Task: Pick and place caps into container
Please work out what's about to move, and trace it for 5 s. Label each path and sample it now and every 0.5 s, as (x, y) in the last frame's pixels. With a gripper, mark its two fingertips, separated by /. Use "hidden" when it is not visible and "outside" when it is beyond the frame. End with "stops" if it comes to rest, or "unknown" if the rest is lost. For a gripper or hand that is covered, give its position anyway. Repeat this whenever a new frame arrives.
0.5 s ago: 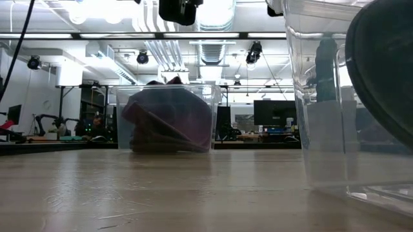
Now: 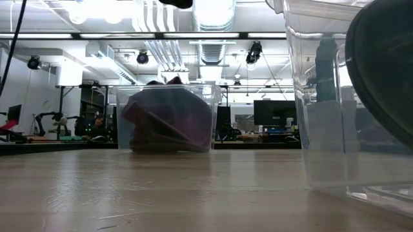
dark green cap: (397, 71) (397, 71) (397, 71) (397, 71) (390, 91) (382, 117) stops
robot's left gripper: outside outside outside outside outside outside outside outside outside (114, 27)/(114, 27) (107, 35)/(107, 35)
robot's right gripper: outside outside outside outside outside outside outside outside outside (271, 13)/(271, 13) (294, 31)/(294, 31)

